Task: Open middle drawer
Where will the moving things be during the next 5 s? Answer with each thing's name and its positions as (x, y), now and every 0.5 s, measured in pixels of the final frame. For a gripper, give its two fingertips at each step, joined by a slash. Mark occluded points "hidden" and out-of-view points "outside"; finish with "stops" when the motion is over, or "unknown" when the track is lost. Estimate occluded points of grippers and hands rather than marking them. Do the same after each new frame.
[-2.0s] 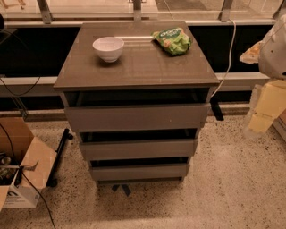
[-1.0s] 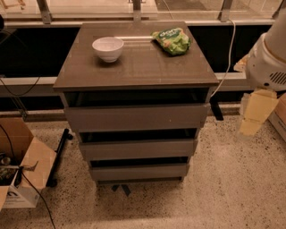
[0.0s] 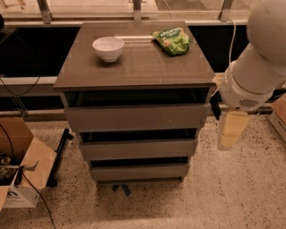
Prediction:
robot gripper: (214, 80)/(223, 148) (202, 89)/(212, 149) (193, 99)/(202, 151) (191, 103)/(199, 155) (186, 114)/(189, 165) (183, 122)/(184, 169) (181, 130)/(178, 174) (177, 132)/(175, 174) (172, 132)/(172, 172) (172, 134)/(172, 172) (173, 136)/(171, 170)

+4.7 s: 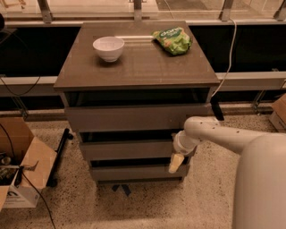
grey drawer: (139, 148) (139, 148) (139, 150) (139, 153) (139, 155) (139, 155) (139, 157) (139, 159) (139, 159) (139, 159) (139, 161)
robot gripper: (172, 135)/(172, 172) (173, 136)/(171, 169) (174, 140)/(173, 163) (175, 145)/(174, 159) (175, 147)/(174, 160) (174, 149)/(174, 160) (174, 151)/(173, 166) (175, 149)/(173, 176) (177, 147)/(175, 184) (179, 154)/(176, 184) (180, 162)/(179, 183)

